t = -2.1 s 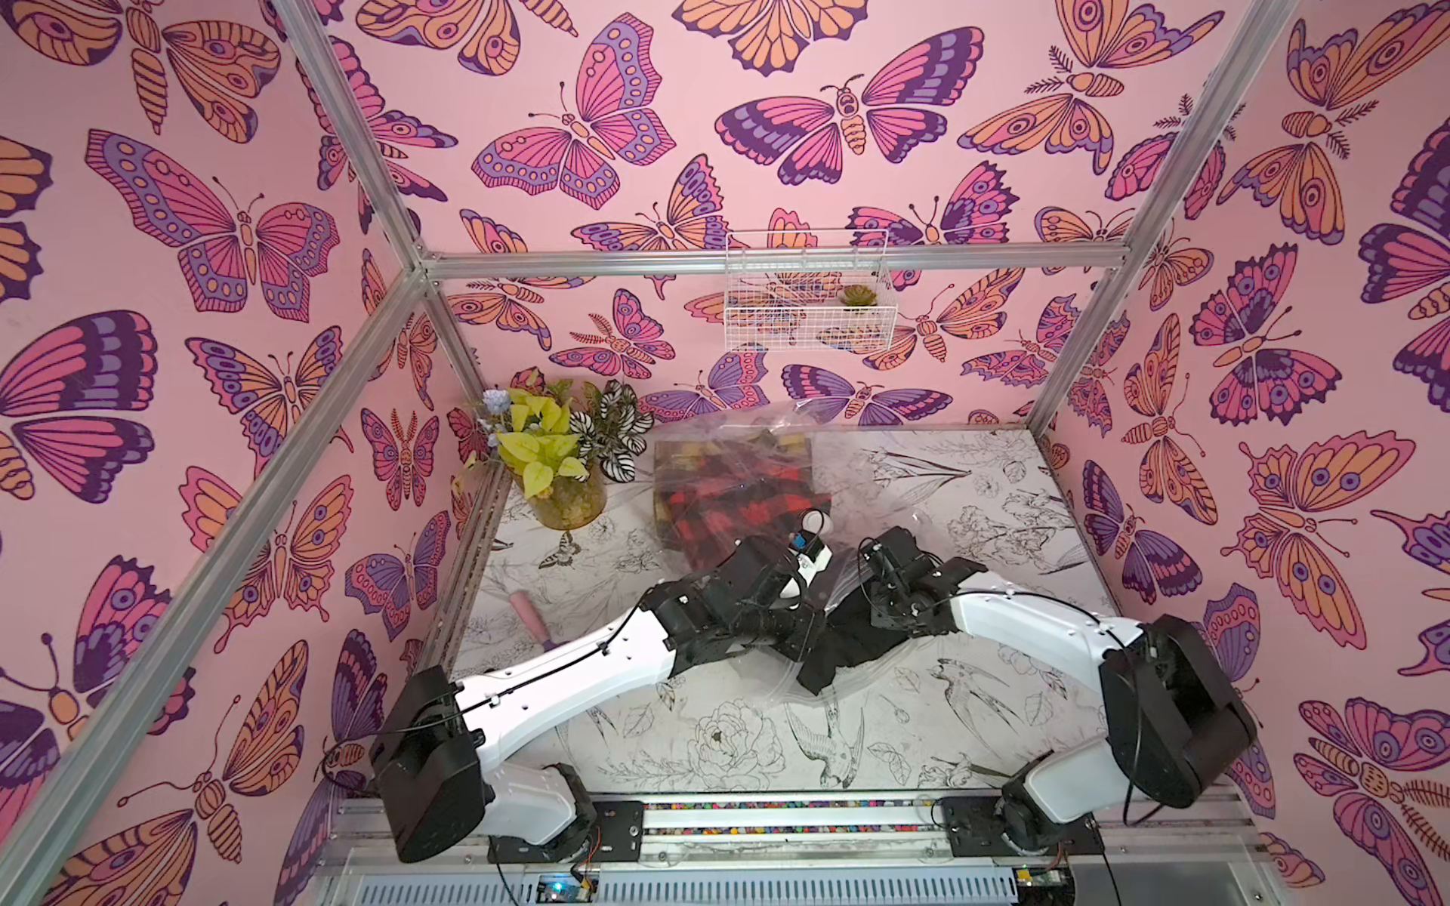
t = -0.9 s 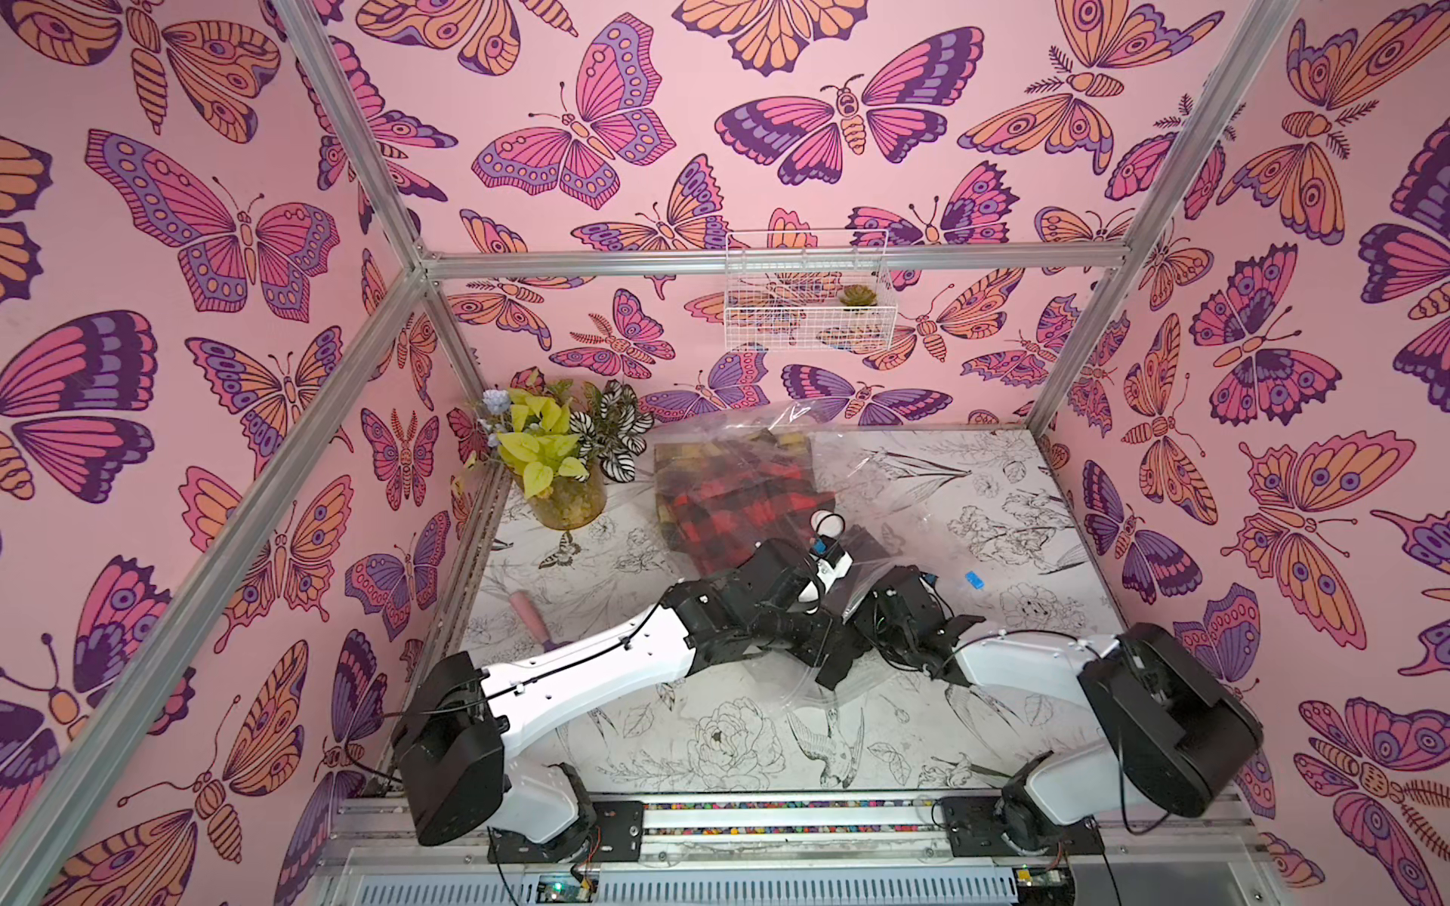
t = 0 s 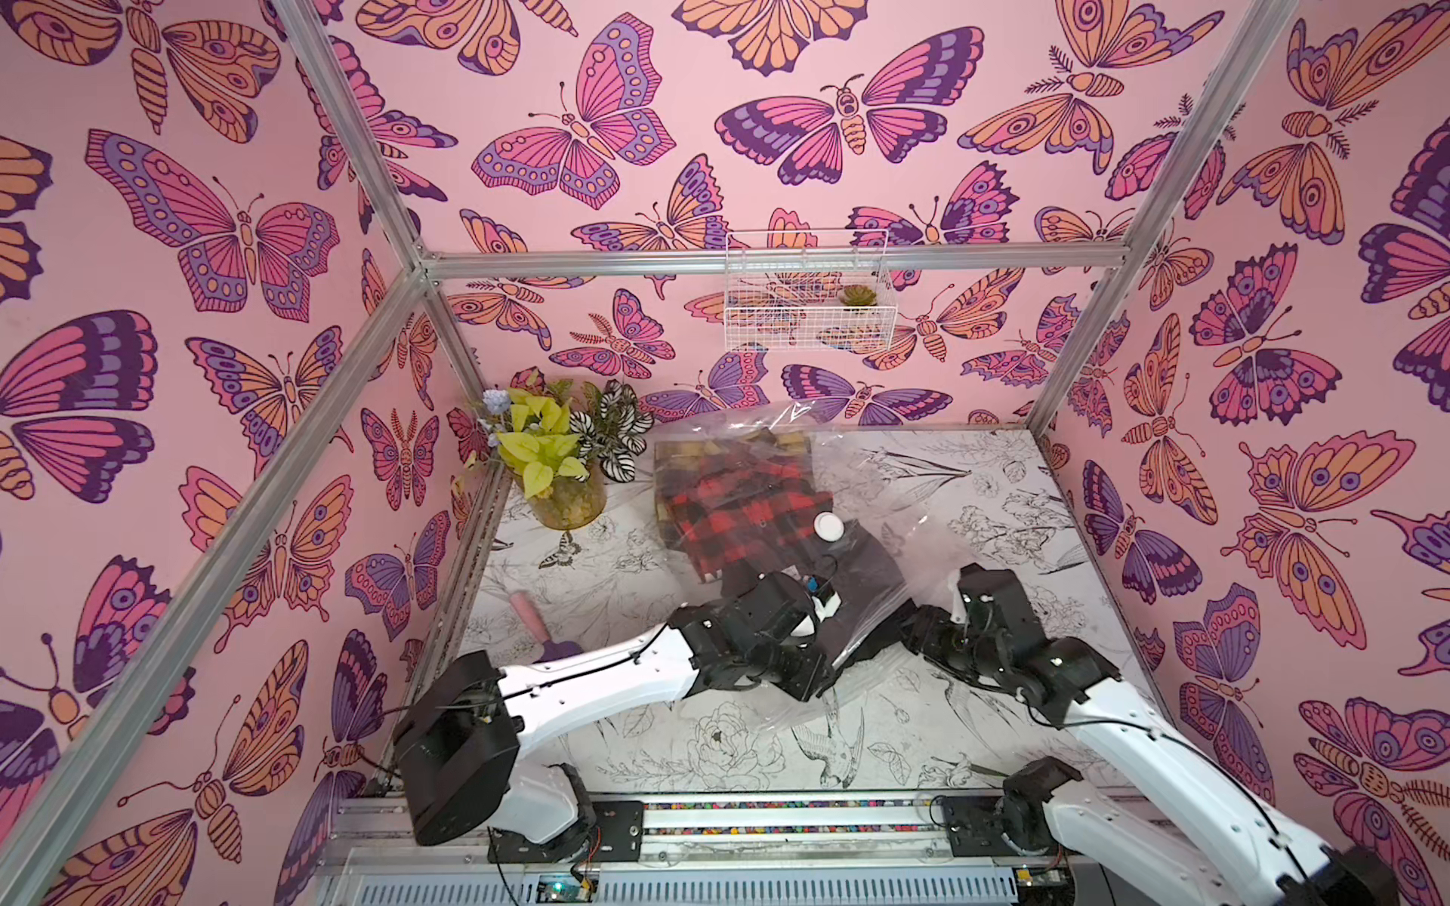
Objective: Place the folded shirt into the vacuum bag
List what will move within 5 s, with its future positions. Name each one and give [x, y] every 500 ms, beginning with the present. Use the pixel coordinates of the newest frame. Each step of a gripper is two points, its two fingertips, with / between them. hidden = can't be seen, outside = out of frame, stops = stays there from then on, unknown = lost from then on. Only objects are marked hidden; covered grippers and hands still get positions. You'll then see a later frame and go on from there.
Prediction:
clear plastic vacuum bag: [797, 557] [797, 557] [797, 557] [797, 557] [811, 464] [807, 489] [811, 550] [831, 607] [831, 612] [812, 588] [783, 568]
folded black shirt: [818, 605] [822, 602] [822, 602] [822, 602] [843, 473] [841, 498] [843, 589] [850, 639] [851, 640] [819, 621] [782, 597]
red plaid shirt: [745, 516] [745, 516] [745, 516] [745, 516] hidden hidden [773, 525] [779, 535] [776, 536] [768, 516] [749, 488]
yellow plaid shirt: [732, 482] [732, 482] [732, 482] [732, 482] hidden [736, 485] [759, 496] [757, 499] [754, 499] [753, 487] [748, 462]
blue zipper slider clip: hidden [983, 584] hidden hidden hidden hidden hidden hidden [1044, 667] [997, 658] [927, 647]
robot's left gripper: [820, 667]/[833, 675] [728, 687]/[770, 691] [733, 707]/[763, 699] [754, 698]/[755, 698] [739, 477]/[739, 477] [743, 518]/[743, 518] [742, 569]/[758, 565] [764, 615]/[784, 615] [769, 631]/[786, 631] [742, 583]/[757, 583] [725, 542]/[745, 543]
robot's right gripper: [893, 628]/[919, 643] [983, 587]/[1009, 626] [966, 580]/[979, 610] [956, 586]/[957, 589] [991, 400]/[991, 403] [981, 424]/[981, 427] [984, 518]/[985, 521] [1008, 550]/[1036, 581] [910, 648]/[931, 654] [850, 639]/[860, 644] [807, 612]/[821, 623]

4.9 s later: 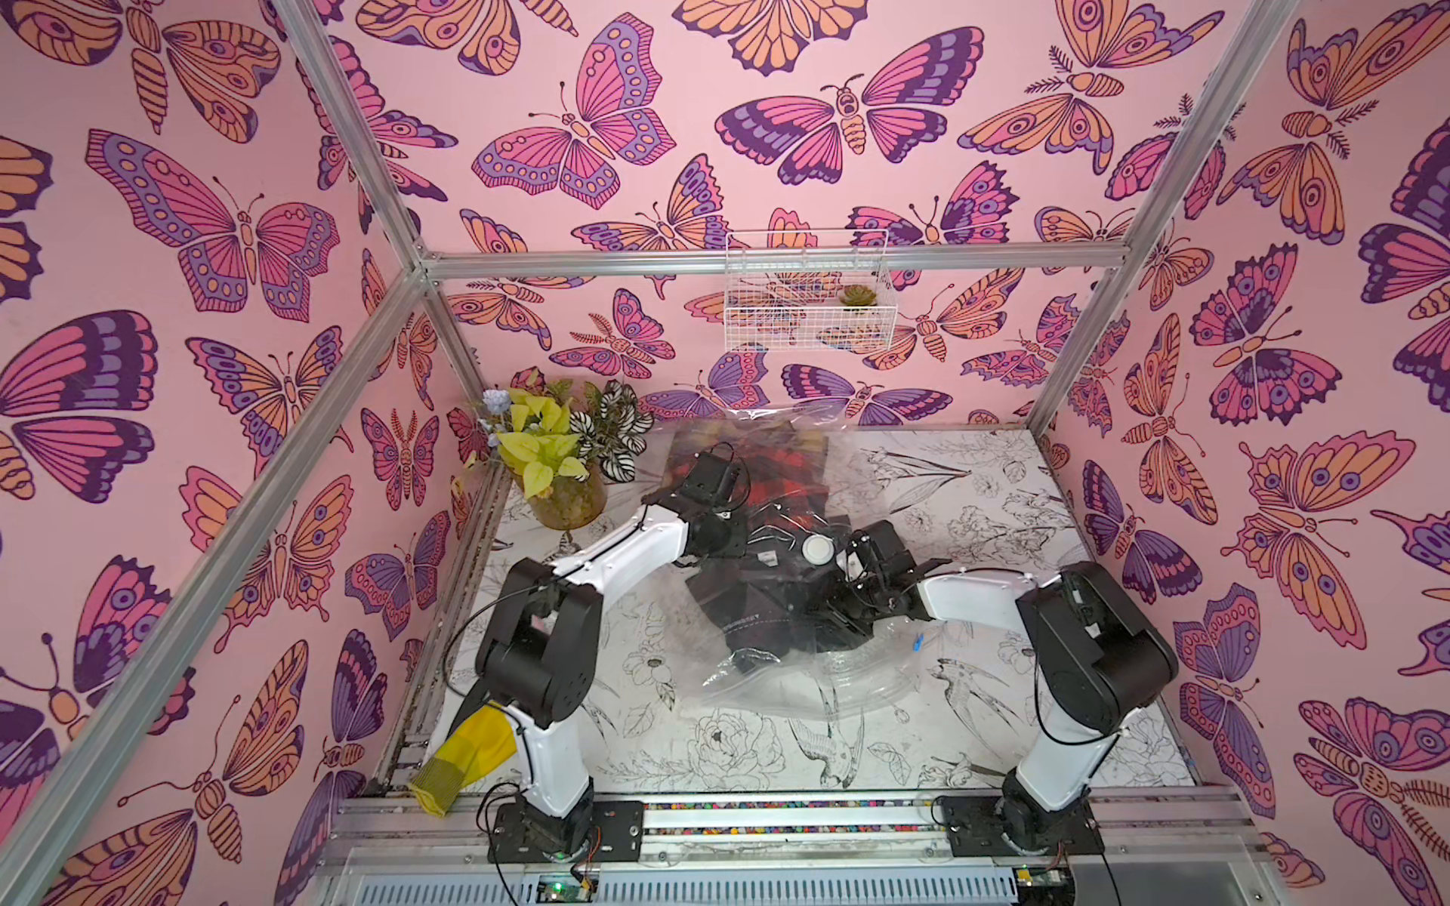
clear plastic vacuum bag: [782, 566] [788, 575] [788, 575] [788, 575] [786, 573] [767, 565] [745, 560] [739, 562] stops
folded black shirt: [779, 596] [791, 600] [784, 596] [784, 596] [784, 596] [776, 594] [760, 592] [750, 593] stops
blue zipper slider clip: [918, 643] [965, 661] [967, 661] hidden hidden [915, 571] [883, 549] [866, 557] [859, 562] stops
robot's left gripper: [724, 543]/[742, 543] [798, 595]/[823, 608] [857, 626]/[886, 658] [893, 643]/[917, 696] [902, 637]/[912, 666] [886, 617]/[886, 617] [845, 582]/[846, 583] [831, 599]/[831, 600] [823, 601]/[824, 602] [821, 597]/[821, 598] [827, 573]/[838, 591]
robot's right gripper: [802, 611]/[813, 619] [926, 586]/[954, 612] [948, 645]/[972, 678] [946, 634]/[948, 638] [944, 619]/[945, 624] [942, 562]/[949, 582] [909, 555]/[931, 551] [888, 557]/[900, 541] [868, 565]/[869, 563] [864, 567]/[864, 566] [859, 569]/[859, 568]

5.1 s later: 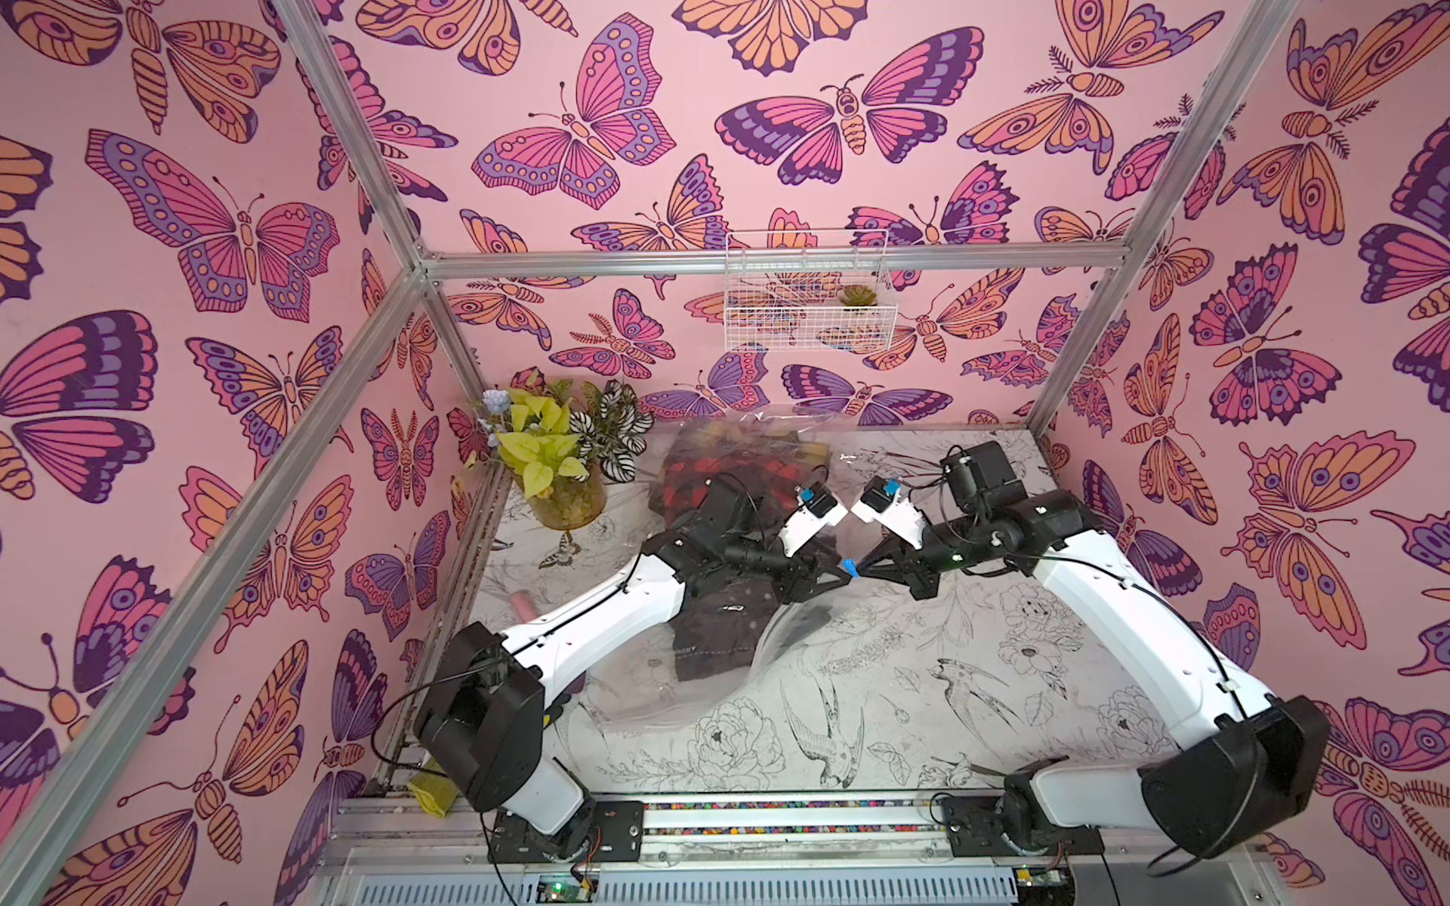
blue zipper slider clip: [850, 569] [853, 574] [855, 580] [856, 591] hidden [836, 587] hidden hidden hidden [818, 598] hidden
robot's left gripper: [840, 562]/[850, 580] [855, 565]/[858, 572] [857, 573]/[858, 576] [851, 584]/[853, 588] [847, 590]/[850, 598] [857, 588]/[858, 592] [858, 590]/[860, 594] [846, 590]/[848, 595] [834, 595]/[836, 599] stops
robot's right gripper: [857, 570]/[858, 569] [857, 573]/[857, 573] [858, 575]/[859, 574] [861, 582]/[861, 582] [862, 586]/[862, 585] [863, 581]/[863, 580] [874, 580]/[874, 579] [892, 567]/[892, 566] [887, 572]/[889, 568] [854, 590]/[859, 569] [861, 580]/[861, 579]

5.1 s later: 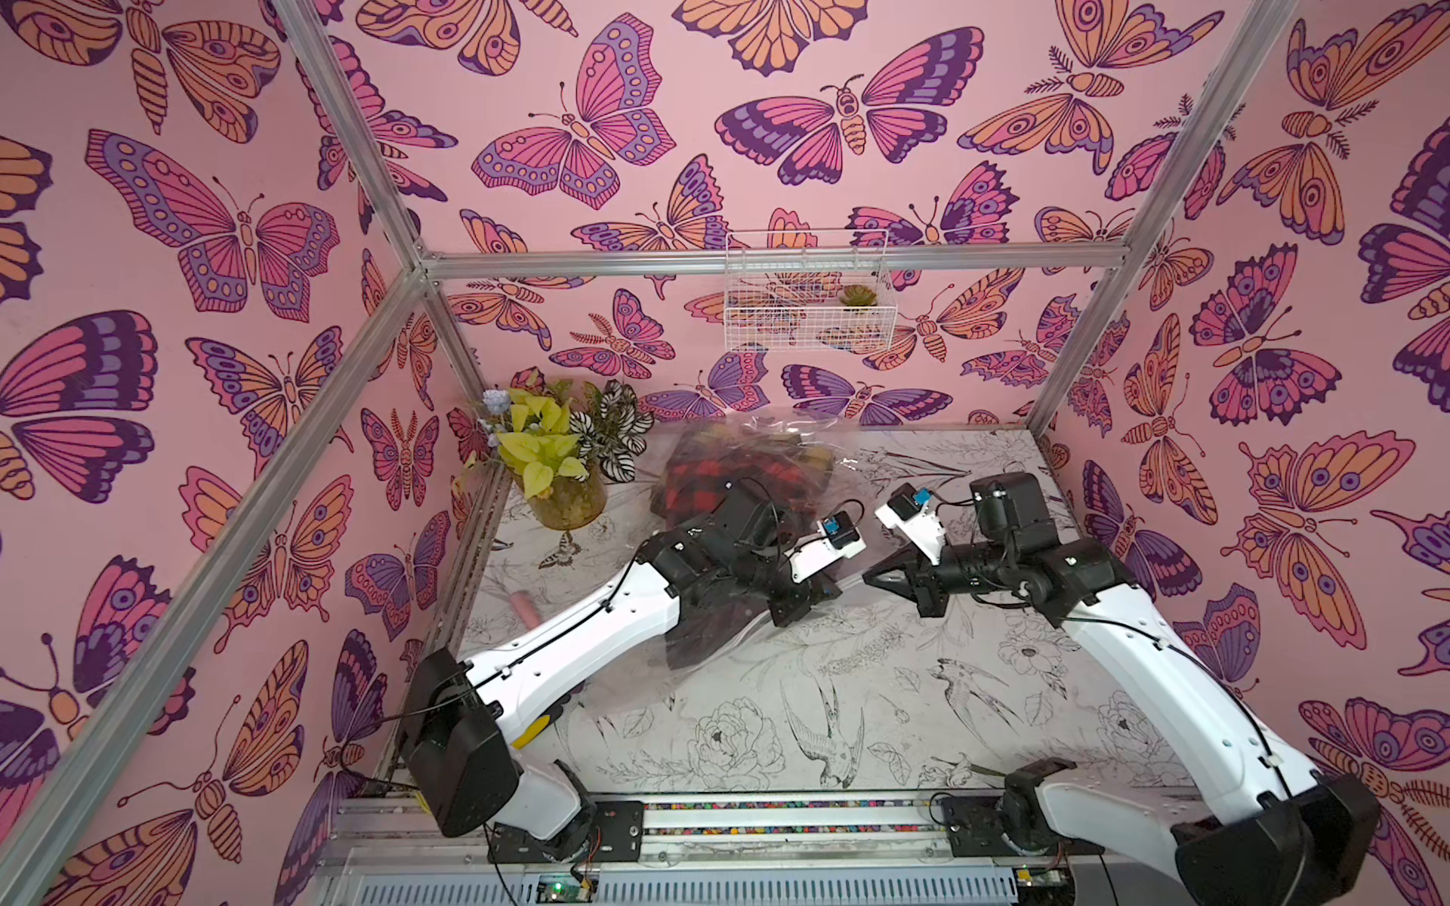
clear plastic vacuum bag: [739, 559] [749, 554] [759, 548] [766, 546] [775, 541] [806, 532] [819, 559] [829, 596] stops
folded black shirt: [743, 587] [761, 581] [779, 575] [784, 573] [800, 569] [851, 566] [851, 590] [841, 621] stops
red plaid shirt: [739, 494] [744, 496] [750, 498] [752, 498] [754, 498] [774, 498] [783, 503] stops
yellow plaid shirt: [748, 462] [751, 467] [754, 471] [754, 471] [754, 471] [763, 471] [773, 474] stops
robot's left gripper: [834, 591]/[836, 595] [830, 580]/[832, 584] [813, 595]/[816, 599] [810, 599]/[812, 603] [807, 600]/[809, 604] [798, 614]/[800, 617] [776, 633]/[778, 637] [782, 619]/[796, 636] [717, 581]/[751, 604] [572, 576]/[614, 577] [574, 552]/[627, 554]
robot's right gripper: [867, 575]/[867, 574] [891, 543]/[891, 543] [916, 526]/[917, 526] [920, 521]/[920, 520] [942, 510]/[942, 510] [1001, 499]/[1002, 499] [1019, 489]/[1033, 497] [951, 511]/[976, 515] [946, 564]/[997, 575] [977, 567]/[1034, 584] [944, 560]/[998, 565]

